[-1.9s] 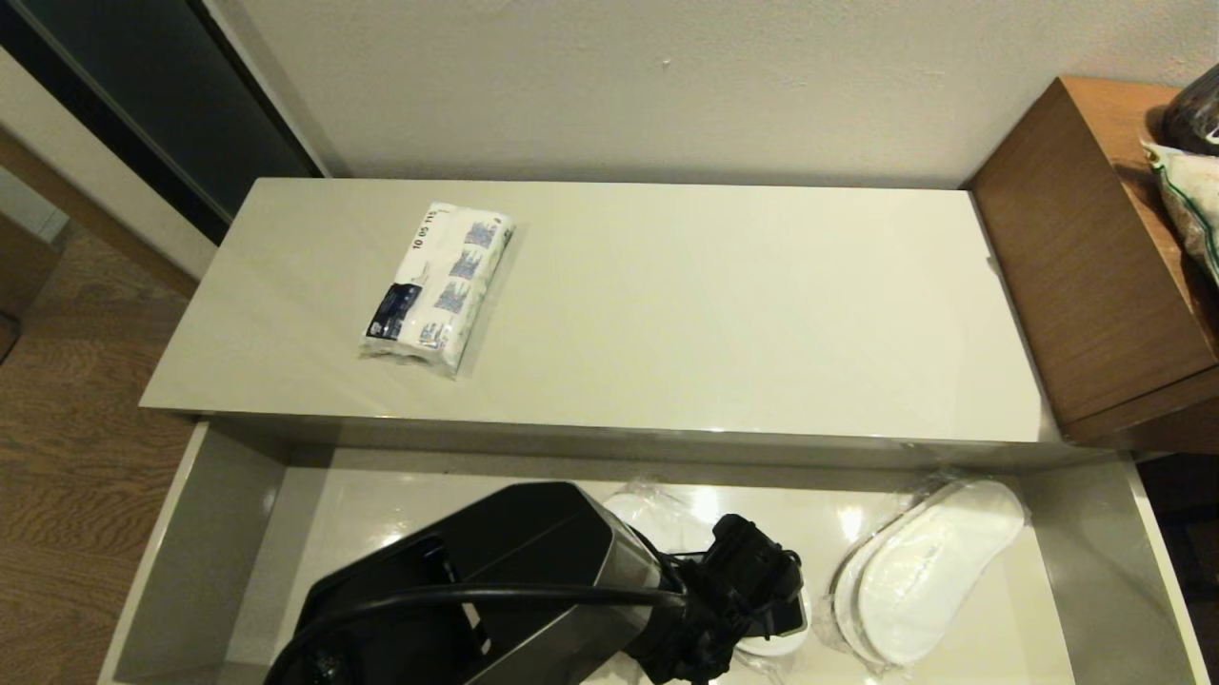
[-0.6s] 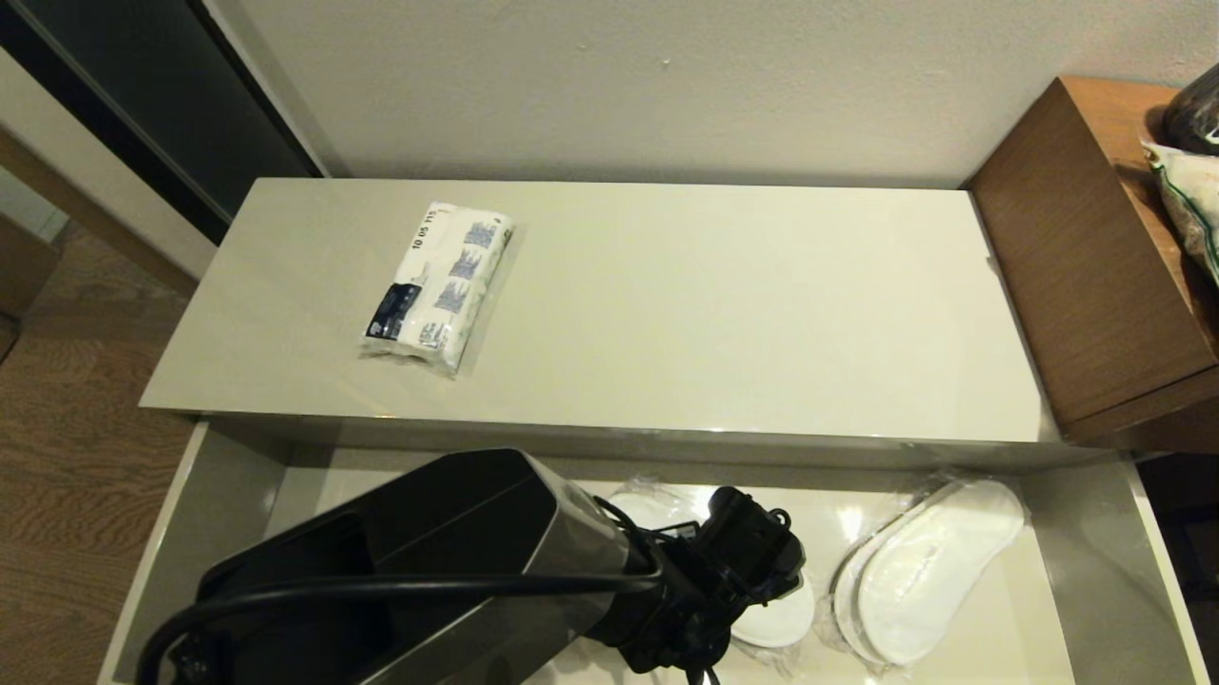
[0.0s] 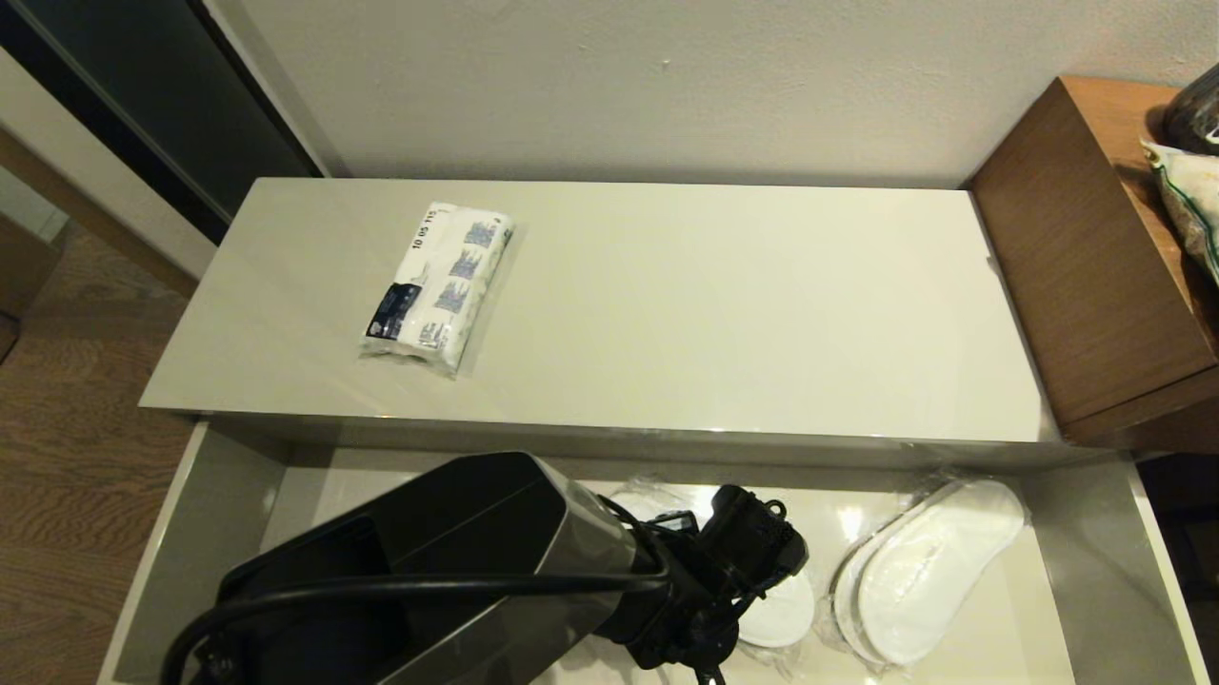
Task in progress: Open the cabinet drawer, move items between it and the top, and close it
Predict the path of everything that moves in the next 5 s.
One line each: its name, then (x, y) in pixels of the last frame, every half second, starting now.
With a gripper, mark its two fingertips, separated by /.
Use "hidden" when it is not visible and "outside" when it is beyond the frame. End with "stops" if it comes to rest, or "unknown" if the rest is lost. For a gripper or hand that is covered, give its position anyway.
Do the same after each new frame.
robot's left gripper: (664, 507)/(680, 573) (664, 486)/(685, 565) (648, 489)/(665, 577) (644, 494)/(659, 585) (643, 498)/(658, 591) (646, 485)/(665, 577) (647, 460)/(670, 562) (638, 459)/(662, 564) (646, 484)/(669, 582) (669, 499)/(690, 590) (673, 512)/(692, 601)

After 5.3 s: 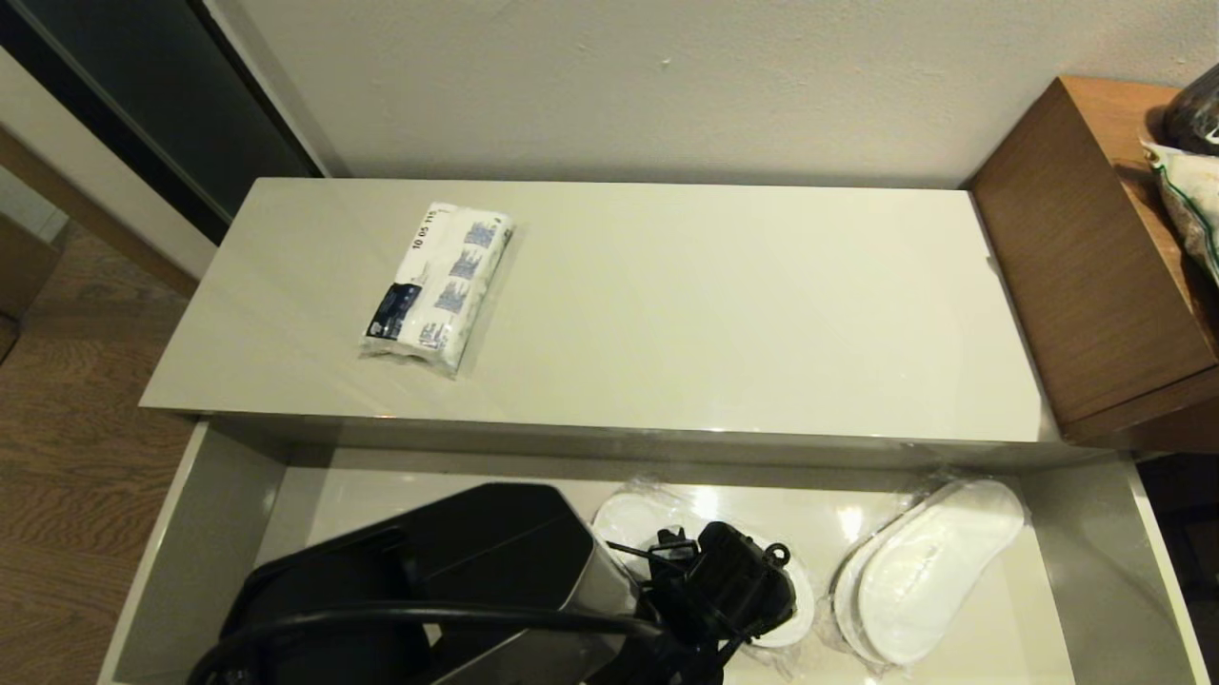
white slippers in plastic wrap: (709, 569) (709, 569) (709, 569) (709, 569) (709, 569) (709, 569) (709, 569) (715, 564) (725, 544) (737, 540) (762, 529)
robot's left gripper: (668, 519)/(681, 608) (663, 520)/(670, 608) (656, 517)/(658, 604) (648, 501)/(647, 586) (639, 488)/(635, 570) (632, 485)/(628, 567) (626, 485)/(623, 566) (634, 478)/(632, 537) (635, 498)/(634, 516) stops

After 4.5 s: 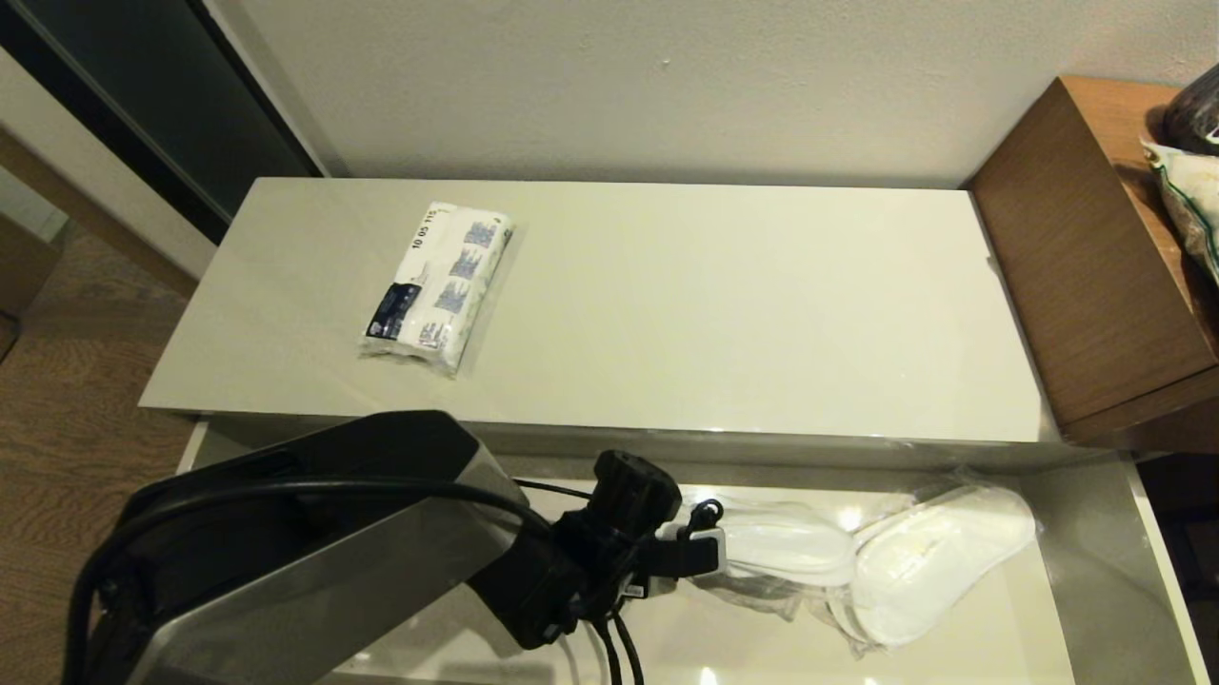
white slippers in plastic wrap: (735, 540) (761, 530) (786, 520) (809, 505) (804, 435) (799, 365) (795, 324) stops
robot's left gripper: (636, 506)/(636, 521) (636, 501)/(637, 516) (629, 482)/(631, 499) (624, 513)/(630, 534) (699, 385)/(711, 403) (664, 328)/(689, 360) (648, 300)/(690, 351) (613, 257)/(679, 326) (548, 284)/(552, 288) (232, 304)/(238, 307) (21, 638)/(29, 638)

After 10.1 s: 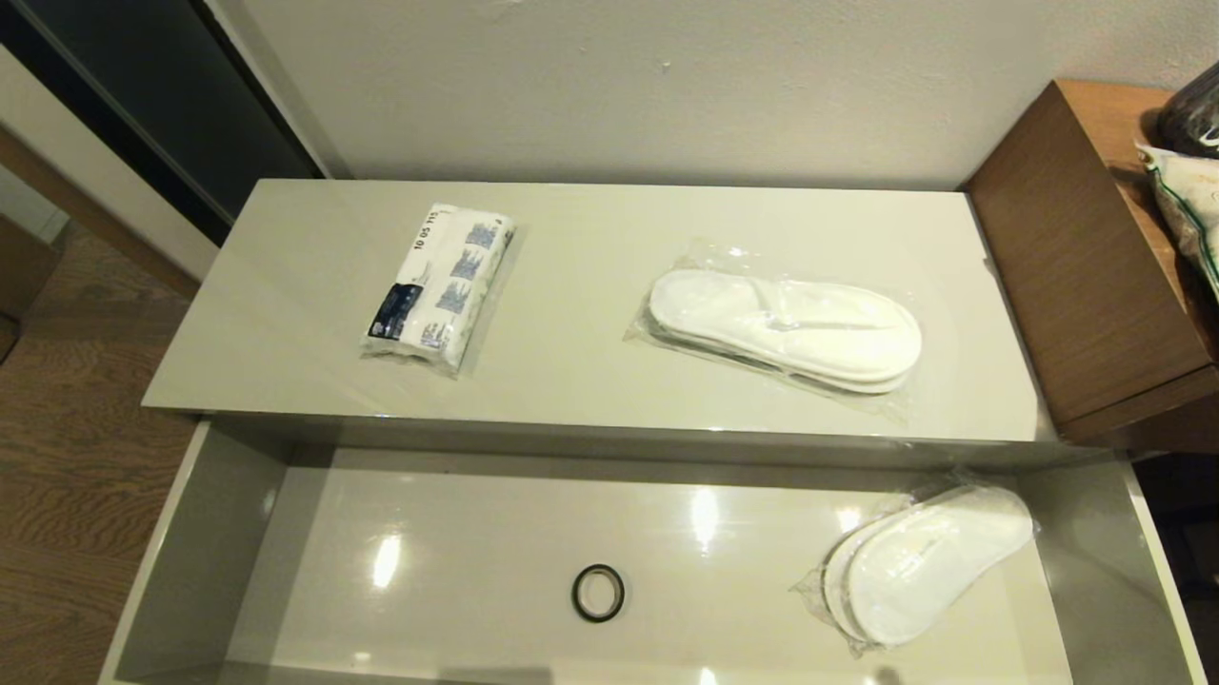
white slippers in plastic wrap: (787, 329) (787, 329) (787, 329) (787, 329) (789, 329) (791, 327) (789, 323) (792, 320) (781, 317) (776, 314) (797, 302)
robot's right gripper: outside (1063, 477)/(1065, 478) (922, 418)/(925, 420) (869, 409)/(874, 412) (855, 387)/(899, 413) (845, 343)/(904, 384) (841, 321)/(902, 365) (848, 313)/(905, 344) (834, 325)/(869, 345) (836, 309)/(867, 330) (876, 284)/(891, 295)

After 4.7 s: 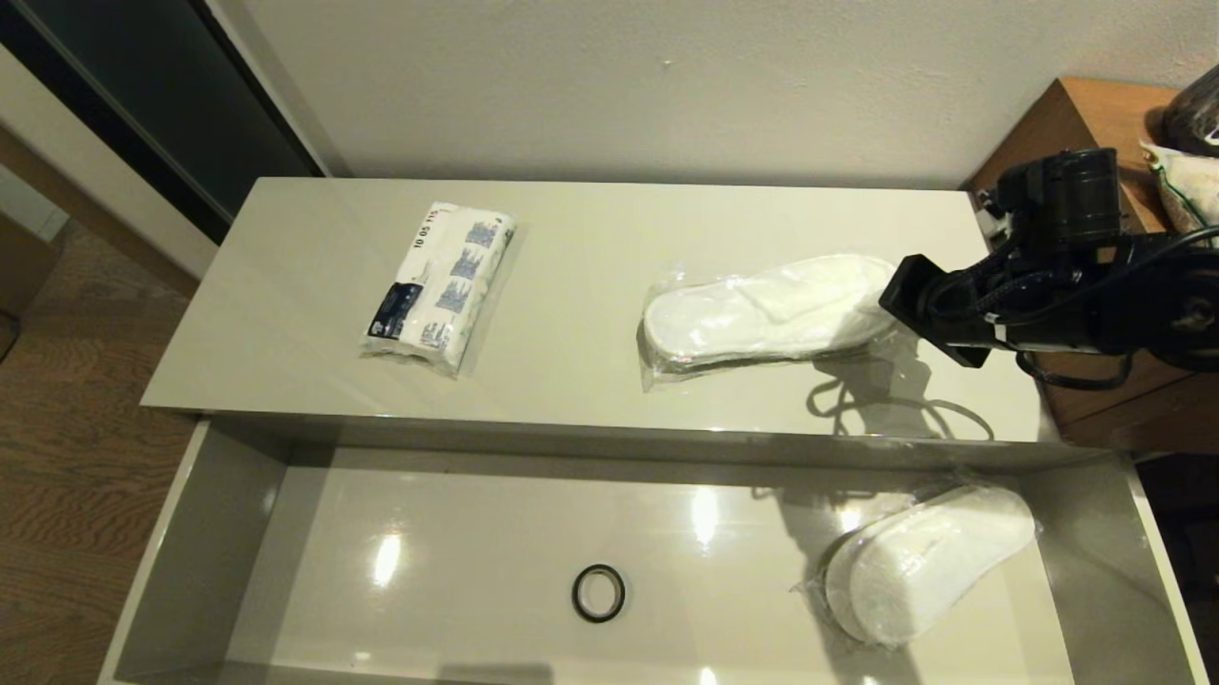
white slippers in plastic wrap: (777, 312) (814, 293) (851, 274) (917, 335) (975, 500) (933, 532) (874, 529) (861, 533) (855, 540) (833, 538) (815, 533)
robot's right gripper: (853, 302)/(872, 315) (896, 269)/(910, 279) (949, 241)/(964, 253) (1035, 290)/(1052, 302) (1103, 459)/(1123, 469) (1035, 504)/(1053, 513) (952, 491)/(967, 498) (931, 503)/(945, 511) (931, 530)/(944, 537) (918, 518)/(961, 540) (929, 475)/(1003, 515)

